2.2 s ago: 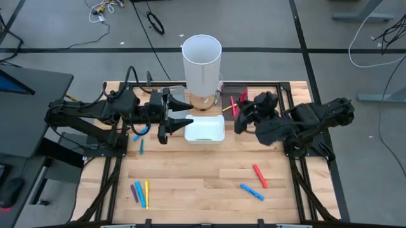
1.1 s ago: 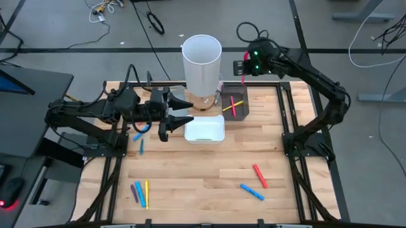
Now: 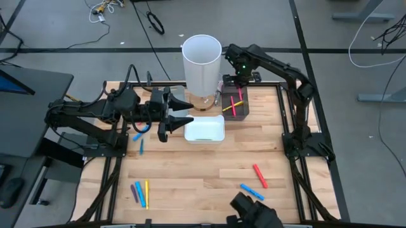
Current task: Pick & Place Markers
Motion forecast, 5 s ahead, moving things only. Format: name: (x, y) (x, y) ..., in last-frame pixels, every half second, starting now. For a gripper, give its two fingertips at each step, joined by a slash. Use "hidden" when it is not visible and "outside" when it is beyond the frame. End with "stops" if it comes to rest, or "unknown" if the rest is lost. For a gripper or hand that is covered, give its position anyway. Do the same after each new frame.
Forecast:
pink marker: (240, 89) (239, 98) (238, 104) (237, 105) (236, 106) (235, 106) (235, 106) hidden (235, 106) stops
robot's left gripper: (194, 106)/(194, 119) (194, 106)/(194, 119) (194, 106)/(194, 119) (194, 106)/(194, 119) (194, 106)/(194, 119) (194, 106)/(194, 119) (194, 106)/(194, 119) (193, 115)/(193, 124) (187, 135)/(189, 138) (170, 162)/(176, 163) (159, 187)/(168, 187)
robot's right gripper: (238, 89)/(238, 89) (238, 99)/(238, 99) (237, 103)/(237, 103) (235, 105)/(238, 105) (233, 100)/(241, 99) (236, 88)/(243, 87) (230, 84)/(237, 82) (220, 99)/(225, 94) (220, 115)/(223, 107) (221, 123)/(223, 115) (222, 129)/(223, 121)

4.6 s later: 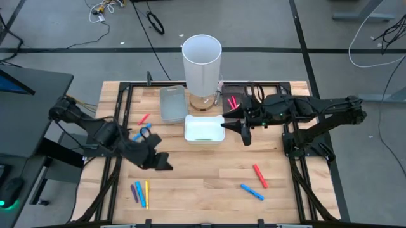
yellow marker: (147, 194) (147, 194) hidden hidden hidden hidden hidden hidden hidden (187, 149) (195, 135)
robot's left gripper: (166, 169)/(172, 170) (155, 189)/(165, 189) (142, 194)/(152, 195) (143, 199)/(153, 200) (143, 196)/(152, 197) (148, 196)/(155, 196) (152, 197)/(153, 197) (165, 188)/(166, 188) (180, 169)/(181, 169) (185, 151)/(185, 151) (195, 136)/(195, 137)
robot's right gripper: (221, 124)/(223, 116) (222, 131)/(223, 123) (224, 136)/(223, 127) stops

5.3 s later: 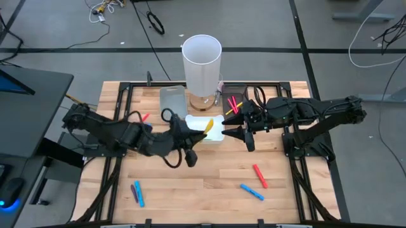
yellow marker: (206, 130) (212, 124) (216, 120) (217, 119) (220, 117) (231, 105) (237, 90) (242, 74) (244, 71) (241, 84) (239, 98)
robot's left gripper: (206, 133)/(206, 134) (214, 127)/(214, 128) (216, 121)/(217, 122) (217, 122)/(217, 124) (214, 120)/(215, 126) (196, 111)/(199, 124) (192, 115)/(195, 127) (192, 109)/(196, 121) (193, 105)/(197, 117) (193, 105)/(197, 117) (194, 108)/(197, 121)
robot's right gripper: (222, 132)/(222, 124) (220, 128)/(220, 120) (211, 134)/(210, 126) (208, 135)/(208, 131) (211, 136)/(211, 135) (223, 117)/(223, 116) (233, 87)/(234, 87) (241, 75)/(242, 75) (243, 81)/(243, 81) (240, 94)/(240, 94) (238, 104)/(238, 104)

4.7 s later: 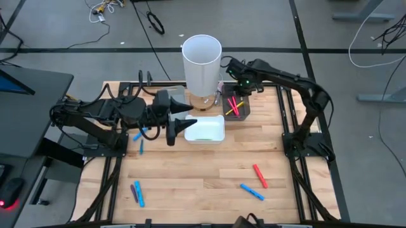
yellow marker: (240, 90) (237, 103) (234, 103) (231, 103) stops
robot's left gripper: (194, 108)/(197, 120) (194, 110)/(197, 123) (195, 106)/(198, 118) (195, 103)/(198, 115) (196, 104)/(198, 116) (195, 105)/(198, 116) (195, 105)/(198, 116) (195, 104)/(198, 116) (195, 109)/(197, 121) (193, 121)/(195, 134) (193, 121)/(195, 134)
robot's right gripper: (239, 96)/(240, 96) (238, 109)/(238, 109) (240, 111)/(241, 111) (232, 104)/(237, 103) (227, 99)/(234, 99) (229, 89)/(236, 87) (225, 82)/(232, 78) (223, 98)/(228, 91) (222, 125)/(224, 115) (225, 136)/(226, 125) (233, 144)/(236, 137)

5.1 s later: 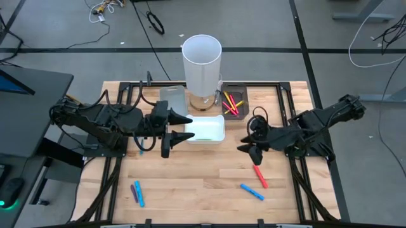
thick red marker: (260, 176) (260, 176) (260, 176) (260, 176) (260, 176) (260, 176) (259, 174) (259, 173) (255, 166) (241, 148) (224, 133)
robot's right gripper: (237, 147)/(240, 141) (252, 162)/(257, 157) (259, 169)/(266, 163) (258, 178)/(266, 173) (257, 179)/(265, 175) (259, 178)/(267, 174) (262, 177)/(268, 174) (264, 176)/(266, 175) (255, 169)/(256, 168) (240, 150)/(241, 148) (221, 135)/(222, 133)

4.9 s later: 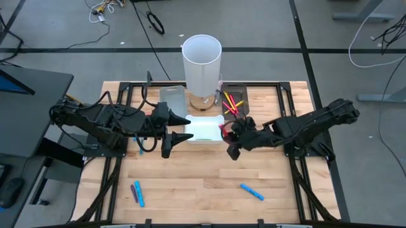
thick red marker: (225, 134) (217, 129) (210, 126) (208, 128) (205, 128) (205, 129) (203, 127) (201, 125) (183, 115) (159, 104) (154, 93)
robot's left gripper: (191, 122)/(193, 135) (191, 121)/(194, 134) (192, 121)/(194, 134) (197, 114)/(198, 127) (206, 119)/(207, 133) (209, 124)/(210, 131) (209, 125)/(210, 129) (208, 124)/(208, 127) (186, 112)/(187, 115) (161, 102)/(163, 104) (155, 90)/(158, 90)
robot's right gripper: (225, 137)/(226, 136) (211, 129)/(212, 127) (208, 129)/(208, 127) (206, 130)/(207, 128) (203, 132)/(203, 130) (203, 133)/(203, 131) (203, 135)/(203, 132) (207, 141)/(206, 130) (210, 141)/(210, 130) (217, 125)/(219, 114) (225, 108)/(228, 96)

